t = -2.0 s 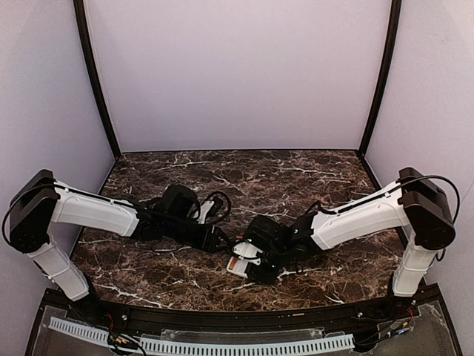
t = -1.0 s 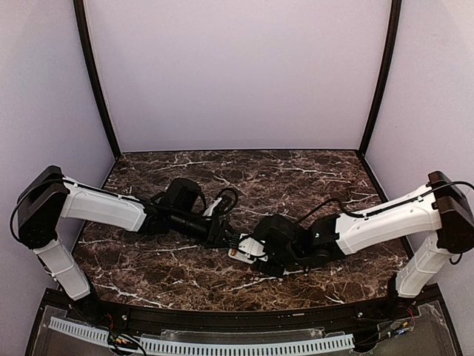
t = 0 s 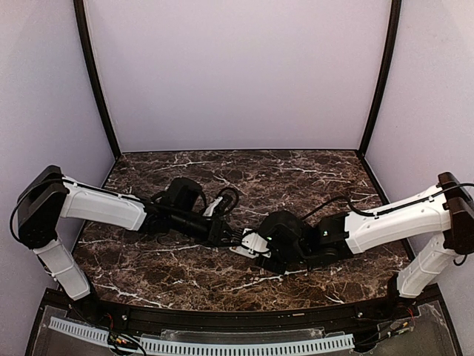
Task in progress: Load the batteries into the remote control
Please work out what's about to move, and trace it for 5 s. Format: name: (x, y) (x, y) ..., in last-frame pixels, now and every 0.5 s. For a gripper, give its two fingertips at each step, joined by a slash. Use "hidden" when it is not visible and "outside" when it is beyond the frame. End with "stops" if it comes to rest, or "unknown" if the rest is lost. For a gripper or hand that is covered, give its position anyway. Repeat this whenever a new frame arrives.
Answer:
white remote control: (252, 254) (252, 256) (255, 267) (263, 276) (266, 275) (266, 275) (261, 271) (247, 266) stops
orange battery: hidden hidden (243, 237) (243, 237) (243, 237) (243, 237) (238, 232) (217, 223) (214, 234) hidden (230, 258)
orange battery: hidden hidden (237, 261) (246, 269) (249, 268) (249, 267) (245, 263) (231, 257) stops
left gripper: (241, 243)/(243, 237) (241, 244)/(242, 239) (238, 241)/(240, 238) (235, 227)/(242, 223) (234, 240)/(242, 237) (237, 243)/(245, 240) (231, 238)/(240, 234) (212, 230)/(217, 226) (214, 246)/(218, 242) (220, 258)/(224, 255) (227, 262)/(230, 259)
right gripper: (258, 266)/(264, 251) (259, 268)/(264, 253) (261, 278)/(267, 263) (267, 286)/(274, 272) (269, 286)/(276, 271) (268, 285)/(275, 271) (263, 281)/(271, 267) (247, 276)/(256, 262) (251, 269)/(263, 263) (260, 256)/(281, 265) (265, 248)/(287, 259)

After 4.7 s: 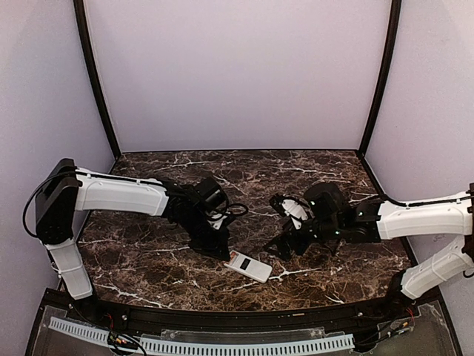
left gripper: (226, 261)/(230, 258) (227, 263)/(231, 259) (229, 263)/(232, 259) (223, 250)/(228, 247) (216, 238)/(221, 235) (211, 241)/(216, 236) (209, 245)/(215, 239) stops
right gripper: (264, 248)/(286, 259) (266, 248)/(288, 260) (267, 248)/(290, 260) (259, 249)/(281, 259) (247, 250)/(269, 256) (233, 253)/(250, 255) (229, 261)/(244, 267) stops

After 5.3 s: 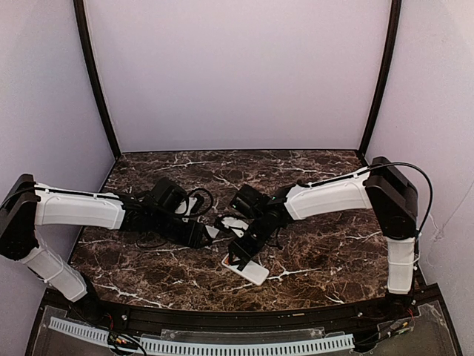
left gripper: (207, 246)/(213, 241) (208, 252)/(213, 247) (211, 257)/(215, 253) (215, 262)/(219, 258) (221, 262)/(225, 258) (225, 263)/(229, 258) (226, 264)/(231, 259) (227, 265)/(232, 260) (228, 267)/(233, 261) (226, 262)/(231, 257) (212, 235)/(218, 228)
right gripper: (230, 263)/(241, 269) (230, 265)/(241, 269) (242, 261)/(257, 266) (250, 270)/(268, 275) (255, 278)/(272, 281) (256, 280)/(272, 282) (256, 280)/(272, 282) (256, 280)/(272, 282) (256, 280)/(272, 282) (256, 279)/(272, 281) (259, 274)/(275, 274)

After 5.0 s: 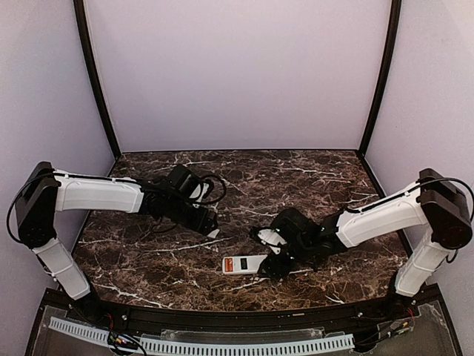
white battery cover: (210, 231) hidden hidden hidden (210, 242) (204, 267) (173, 313) (169, 319) stops
left gripper: (212, 234)/(218, 228) (211, 239)/(218, 233) (208, 241)/(218, 234) (208, 241)/(219, 234) (207, 247)/(217, 241) (203, 263)/(211, 261) (203, 261)/(215, 259) (181, 231)/(192, 225) (172, 222)/(181, 216) (166, 224)/(176, 216) (162, 228)/(172, 219)
right gripper: (259, 274)/(275, 274) (263, 224)/(283, 235) (266, 167)/(291, 184) (272, 145)/(289, 161) (277, 142)/(289, 156) (280, 173)/(291, 182) (280, 206)/(289, 212) (256, 237)/(267, 239) (201, 273)/(212, 275) (177, 299)/(188, 301) (167, 314)/(180, 317)

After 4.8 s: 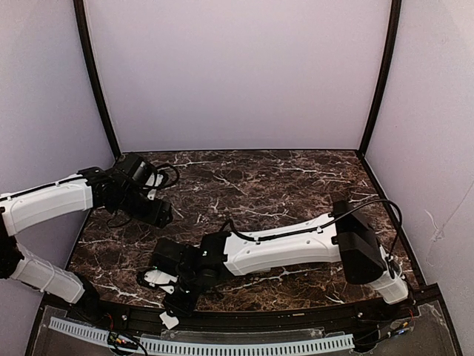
white battery cover: (169, 319) (169, 319) hidden hidden hidden hidden (201, 292) (198, 291) stops
right gripper: (169, 314)/(181, 316) (164, 315)/(179, 319) (163, 321)/(179, 325) (169, 317)/(186, 322) (193, 296)/(207, 302) (198, 294)/(211, 300) (198, 292)/(212, 299) (193, 290)/(209, 299) (189, 287)/(205, 296) (191, 287)/(207, 297) (196, 282)/(206, 292)

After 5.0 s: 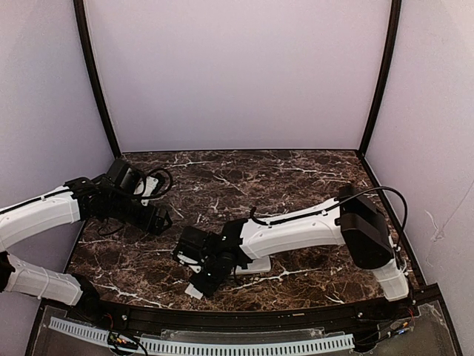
white battery cover: (195, 291) (212, 248) (225, 242) (231, 258) (234, 263) (234, 265) (234, 260) (235, 251) (240, 241) (240, 239) (238, 227)
left gripper: (159, 234)/(172, 223) (164, 222)/(177, 212) (188, 242)/(186, 215) (210, 261)/(213, 242) (219, 271)/(224, 258) (224, 270)/(227, 262) (224, 262)/(226, 257) (226, 252)/(226, 248) (232, 242)/(231, 237) (234, 240)/(232, 234) (233, 233)/(230, 203)
right gripper: (194, 285)/(205, 295) (217, 245)/(224, 250) (229, 237)/(232, 241) (234, 254)/(239, 257) (236, 259)/(241, 262) (237, 262)/(241, 265) (247, 240)/(252, 248) (253, 229)/(257, 242) (250, 237)/(253, 252) (249, 240)/(250, 245) (247, 230)/(250, 234)

